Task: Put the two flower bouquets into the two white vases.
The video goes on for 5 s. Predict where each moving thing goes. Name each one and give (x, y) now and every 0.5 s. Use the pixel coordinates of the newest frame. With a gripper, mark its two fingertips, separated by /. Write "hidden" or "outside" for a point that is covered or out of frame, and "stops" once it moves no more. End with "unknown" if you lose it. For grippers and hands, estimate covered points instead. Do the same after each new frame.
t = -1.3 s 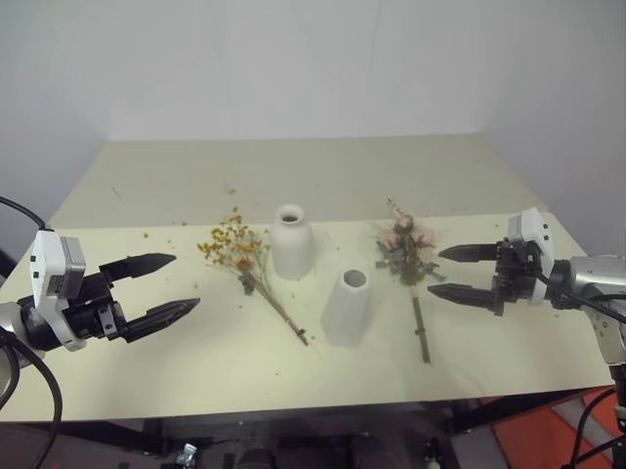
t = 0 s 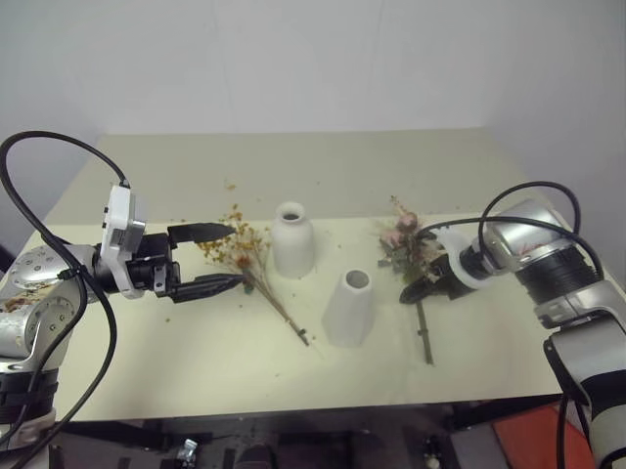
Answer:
pink rose bouquet: (409, 262) (405, 252) (387, 153) (338, 57) (286, 68) (268, 90) (243, 129) (235, 146) (238, 148) (243, 146) (245, 146)
left gripper: (236, 230)/(245, 278) (232, 231)/(243, 278) (211, 224)/(230, 264) (183, 214)/(212, 245) (184, 217)/(213, 248) (188, 216)/(217, 247) (188, 215)/(217, 247) (191, 228)/(220, 258) (196, 250)/(224, 277) (228, 269)/(250, 289) (266, 273)/(278, 287)
right gripper: (411, 269)/(399, 300) (410, 266)/(404, 281) (380, 185)/(378, 191) (319, 102)/(316, 107) (272, 116)/(268, 122) (268, 163)/(264, 170) (276, 173)/(263, 194) (301, 179)/(287, 211) (338, 184)/(328, 223) (363, 195)/(358, 238) (385, 202)/(385, 250)

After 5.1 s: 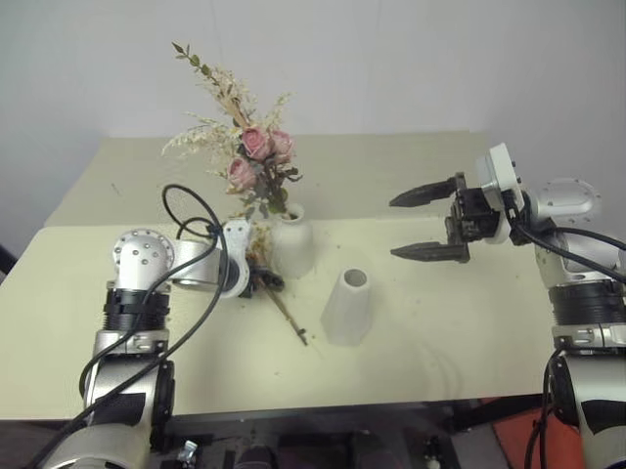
pink rose bouquet: (246, 146) (246, 146) (247, 146) (249, 146) (263, 144) (251, 143) (245, 145) stops
yellow dried flower bouquet: (247, 266) (233, 263) (211, 258) (161, 197) (158, 128) (250, 97) (336, 95) (382, 104) (391, 123) (393, 165) (380, 216)
left gripper: (274, 274)/(284, 286) (249, 284)/(257, 294) (214, 290)/(221, 297) (167, 253)/(173, 261) (188, 210)/(192, 217) (264, 180)/(267, 190) (333, 182)/(336, 192) (369, 193)/(372, 201) (366, 211)/(369, 220) (363, 242)/(365, 250) (357, 256)/(365, 273)
right gripper: (389, 203)/(390, 252) (387, 210)/(388, 257) (386, 211)/(387, 259) (386, 212)/(387, 258) (406, 222)/(406, 266) (414, 224)/(412, 268) (423, 231)/(419, 276) (424, 238)/(419, 283) (428, 240)/(422, 284) stops

